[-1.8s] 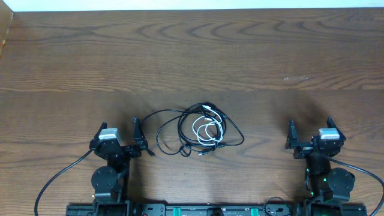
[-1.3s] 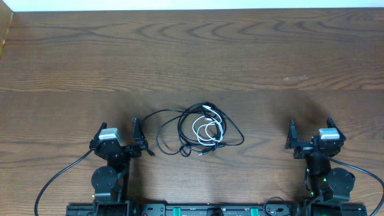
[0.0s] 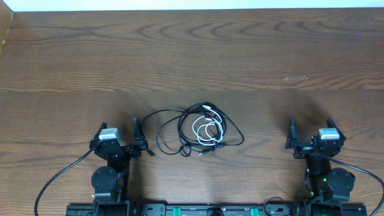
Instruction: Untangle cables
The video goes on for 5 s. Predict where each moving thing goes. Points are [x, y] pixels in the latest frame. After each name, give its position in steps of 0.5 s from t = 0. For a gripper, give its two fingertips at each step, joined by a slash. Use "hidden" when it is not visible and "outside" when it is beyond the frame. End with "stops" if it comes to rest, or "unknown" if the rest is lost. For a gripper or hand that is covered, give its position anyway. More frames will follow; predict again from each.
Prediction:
robot's left gripper: [108, 123]/[138, 120] [108, 123]/[138, 120] [108, 123]/[138, 120] [109, 123]/[139, 120] [107, 124]/[138, 121] [108, 109]/[141, 107] [112, 100]/[144, 103] [143, 101]/[170, 116] [166, 98]/[190, 115] [170, 101]/[194, 115] [178, 106]/[201, 121]

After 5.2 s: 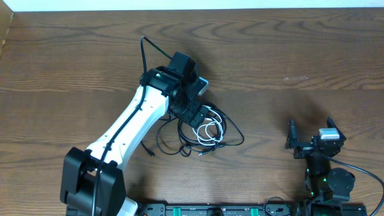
robot's left gripper: [180, 106]/[203, 122] [186, 103]/[209, 116] [187, 107]/[210, 118] [187, 103]/[210, 114] [187, 103]/[209, 114] [187, 104]/[209, 114] [186, 104]/[209, 115] [184, 108]/[207, 120] [174, 100]/[197, 111] [163, 91]/[188, 101] [163, 89]/[188, 98]
robot's right gripper: [291, 121]/[325, 119] [291, 121]/[325, 120] [293, 119]/[323, 121] [296, 118]/[325, 121] [288, 99]/[316, 102] [270, 91]/[291, 91] [267, 91]/[284, 99] [237, 107]/[257, 112] [221, 118]/[242, 119] [212, 125]/[230, 123] [213, 124]/[229, 122]

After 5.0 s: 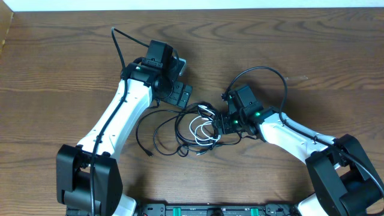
black cable: [189, 128] [188, 128] [188, 127] [196, 116] [204, 104] [210, 94] [214, 90] [227, 97] stops
white cable: [205, 128] [205, 125] [207, 121] [215, 111] [222, 101] [228, 92] [233, 90] [245, 94] [245, 94] [244, 94] [242, 91]
robot's left gripper: [163, 89]/[188, 98] [164, 87]/[189, 97] [164, 86]/[189, 96] [165, 83]/[190, 91] [176, 79]/[200, 88] [188, 83]/[210, 91] [191, 89]/[212, 97] [195, 96]/[215, 106] [193, 95]/[213, 105] [191, 93]/[212, 103] [190, 92]/[211, 103]
robot's right gripper: [213, 124]/[229, 122] [216, 120]/[223, 119] [220, 119]/[220, 119] [238, 93]/[238, 93] [246, 83]/[246, 83] [244, 74]/[244, 74] [256, 61]/[256, 61] [264, 70]/[285, 70] [253, 92]/[275, 92] [239, 110]/[250, 112] [238, 104]/[246, 106]

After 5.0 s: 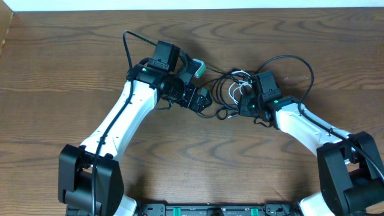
black cable: [226, 95] [224, 93] [225, 89] [225, 85] [227, 96] [227, 101] [227, 101] [227, 101] [226, 99] [224, 97] [217, 96]
white cable: [242, 91] [240, 86] [240, 82] [241, 77] [243, 89] [244, 94] [244, 94] [244, 94] [242, 93] [240, 91] [234, 91]
robot's left gripper: [190, 92]/[211, 103] [190, 92]/[211, 103] [190, 93]/[211, 104] [190, 93]/[211, 104] [195, 89]/[216, 100] [196, 83]/[217, 97] [193, 83]/[214, 96] stops
robot's right gripper: [238, 104]/[246, 106] [243, 101]/[243, 101] [239, 96]/[239, 96] [244, 89]/[244, 89] [247, 73]/[247, 73] [248, 77]/[248, 77] [243, 101]/[253, 104] [242, 105]/[253, 106] [239, 107]/[248, 107] [240, 106]/[246, 106] [232, 109]/[236, 109]

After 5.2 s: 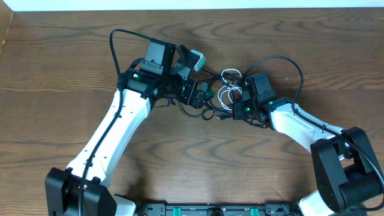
black cable: [214, 96] [210, 94] [209, 93] [209, 93] [209, 93] [209, 93] [208, 93] [207, 93] [207, 89] [209, 82] [207, 76]
white cable: [230, 91] [228, 86] [228, 85] [228, 85] [228, 85] [228, 85] [227, 85] [225, 85] [226, 79] [229, 70] [225, 63]
robot's right gripper: [234, 108]/[234, 108] [229, 99]/[229, 99] [228, 97]/[228, 97] [228, 106]/[236, 107] [220, 103]/[230, 103] [223, 101]/[233, 100] [219, 103]/[227, 102] [223, 104]/[223, 104] [226, 95]/[226, 95] [237, 73]/[237, 73] [233, 64]/[233, 64]

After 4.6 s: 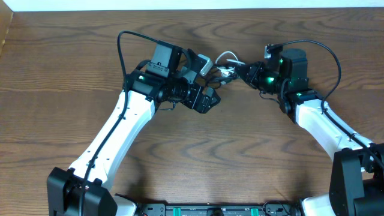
white cable: [228, 67] [224, 62] [224, 62] [224, 59] [223, 59] [222, 59] [222, 59] [222, 59] [223, 60] stops
robot's left gripper: [198, 87]/[219, 100] [198, 83]/[219, 97] [208, 86]/[209, 87] [211, 81]/[212, 82] [215, 83]/[216, 83] [215, 82]/[216, 82] [216, 81]/[217, 81] [217, 83]/[218, 83] [217, 82]/[218, 83] stops
robot's right gripper: [236, 69]/[236, 69] [233, 65]/[233, 65] [233, 64]/[233, 64] [234, 63]/[234, 63] [232, 62]/[232, 62] [230, 62]/[230, 62] [228, 63]/[228, 63] [229, 63]/[229, 63] [233, 61]/[233, 61] stops

